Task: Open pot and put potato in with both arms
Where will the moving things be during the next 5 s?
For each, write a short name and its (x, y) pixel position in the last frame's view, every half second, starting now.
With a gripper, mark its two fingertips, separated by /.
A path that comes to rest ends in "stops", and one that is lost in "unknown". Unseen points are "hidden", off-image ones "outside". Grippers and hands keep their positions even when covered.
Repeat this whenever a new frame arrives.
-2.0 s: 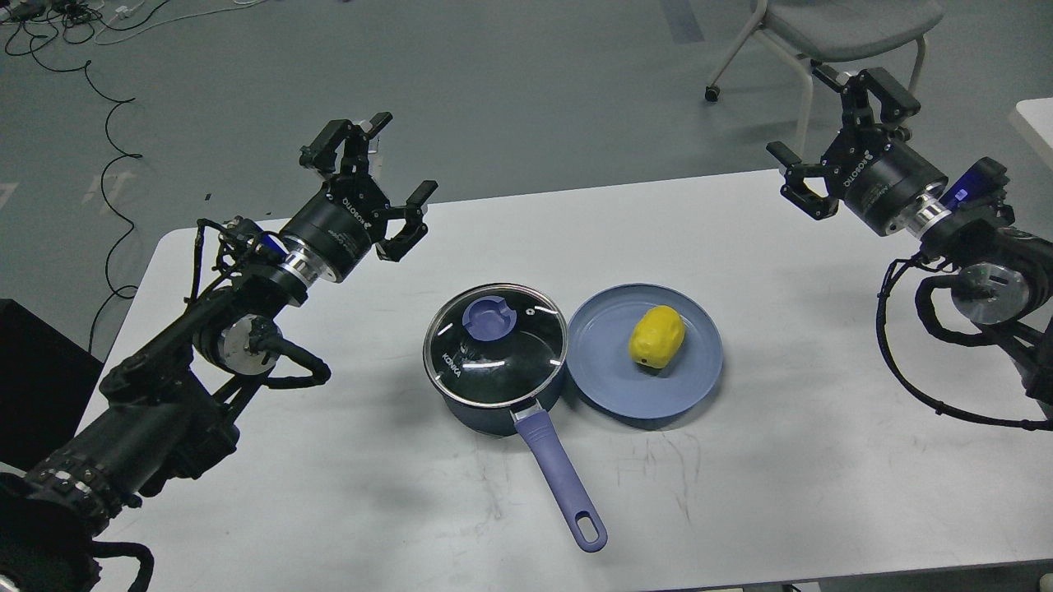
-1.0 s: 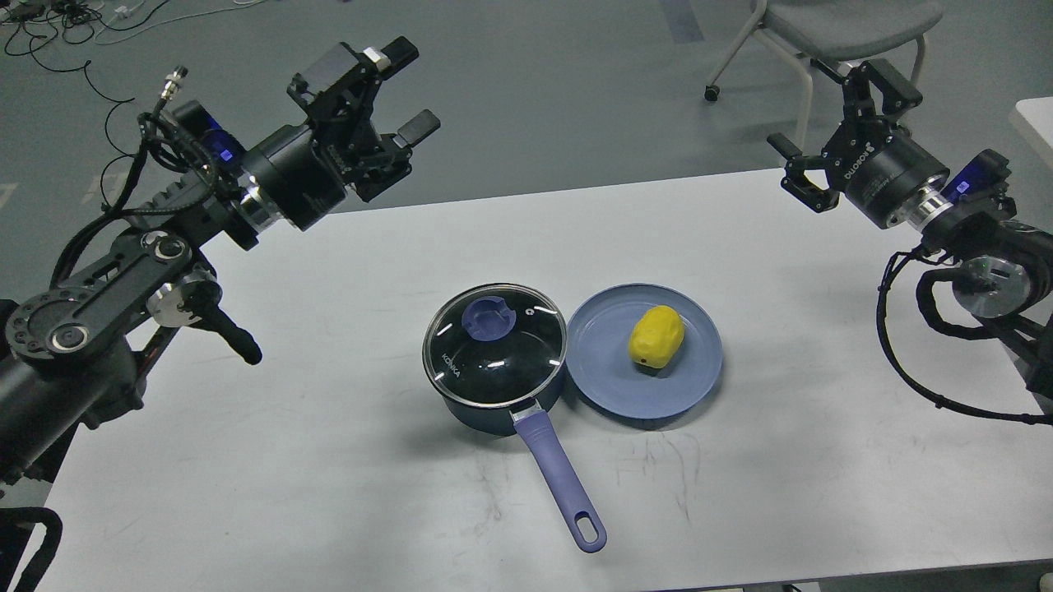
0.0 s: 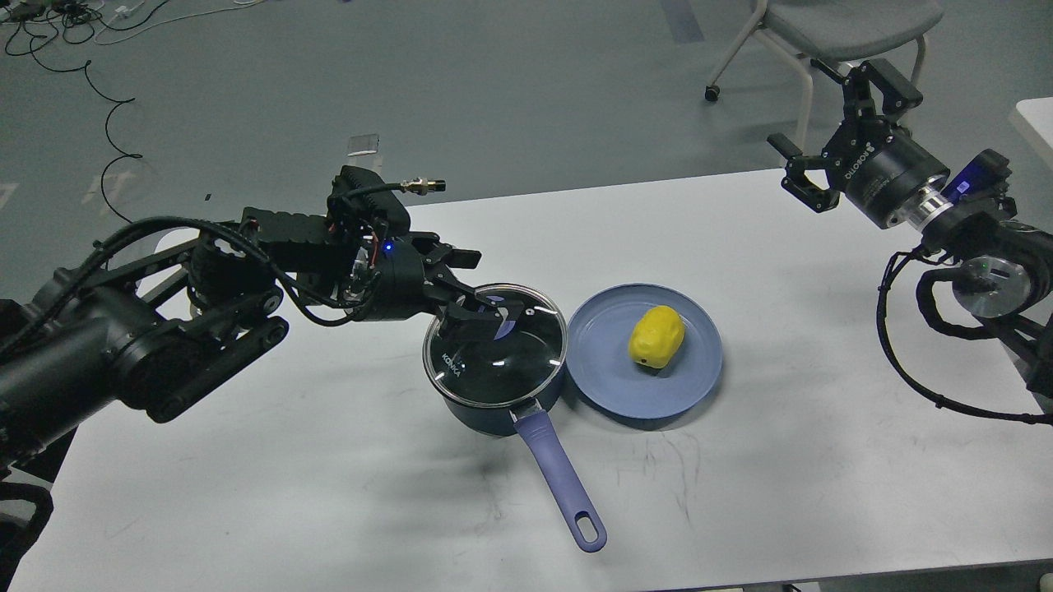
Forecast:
glass lid with blue knob: (495, 344) (495, 344) (495, 344) (493, 341) (431, 317) (316, 334) (289, 371) (276, 390) (273, 403) stops
robot's left gripper: (525, 316)/(487, 269) (523, 342)/(487, 296) (521, 339)/(498, 311) (518, 336)/(501, 315) (459, 266)/(440, 243) (328, 317)/(305, 296) (312, 354)/(289, 338) (296, 376)/(267, 360) (296, 398)/(248, 374) (288, 334)/(238, 321) (288, 163)/(259, 191)
robot's right gripper: (816, 62)/(770, 133) (814, 63)/(768, 134) (816, 62)/(769, 133) (812, 63)/(766, 134) (814, 60)/(768, 131) (816, 60)/(769, 131) (815, 60)/(769, 132) (818, 58)/(771, 130) (819, 57)/(772, 129) (831, 41)/(783, 114) outside/(705, 41)

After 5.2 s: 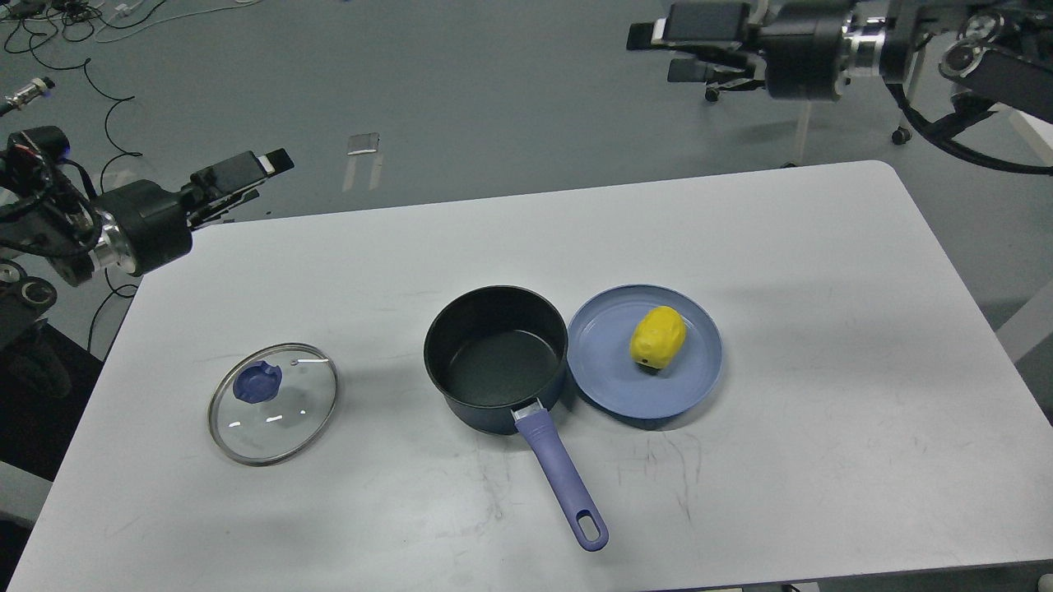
yellow potato: (656, 337) (656, 337) (656, 337) (656, 337) (656, 337) (655, 336) (655, 337) (657, 338) (653, 314) (619, 275) (557, 276)
robot's left gripper: (293, 158)/(265, 186) (300, 151)/(271, 179) (300, 147)/(272, 175) (285, 145)/(257, 173) (285, 147)/(257, 176) (282, 147)/(254, 175) (284, 146)/(255, 175) (285, 146)/(257, 175) (287, 145)/(259, 174) (289, 134)/(261, 162) (283, 128)/(254, 157)
robot's right gripper: (628, 44)/(665, 78) (657, 271)/(682, 209) (719, 323)/(718, 253) (690, 353)/(686, 287) (673, 369)/(669, 304) (651, 373)/(646, 309) (653, 384)/(650, 320) (657, 372)/(656, 330) (665, 346)/(664, 330) (617, 287)/(620, 270) (536, 315)/(539, 297)

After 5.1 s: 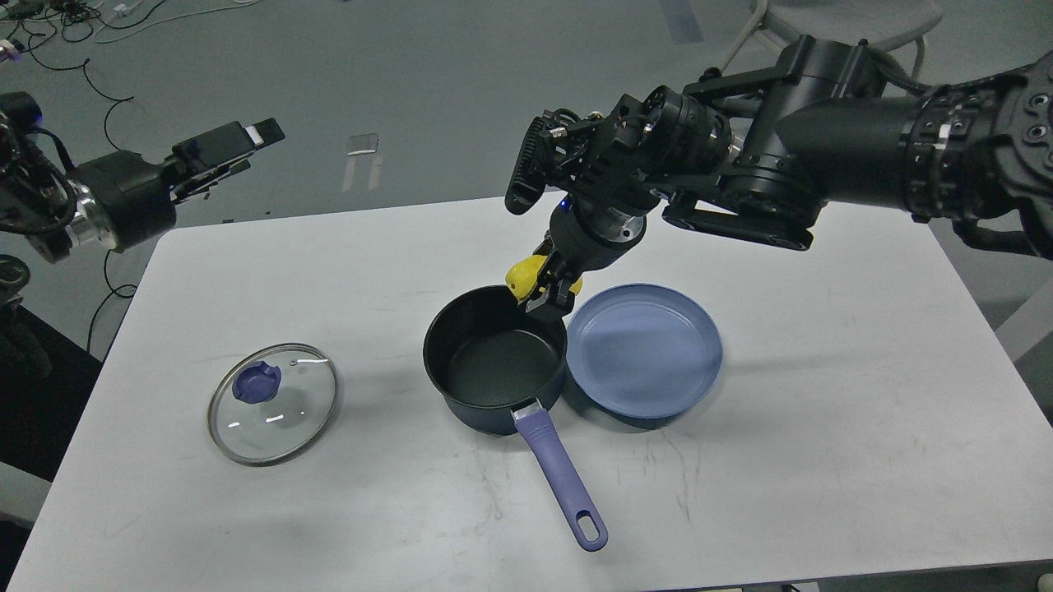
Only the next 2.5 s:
yellow potato: (541, 276) (534, 297) (507, 304) (508, 346) (513, 366) (516, 366)
robot's right gripper: (534, 305)/(539, 287) (527, 321)/(534, 305) (494, 325)/(505, 309) (478, 342)/(512, 300) (467, 333)/(504, 289) (429, 168)/(479, 178)

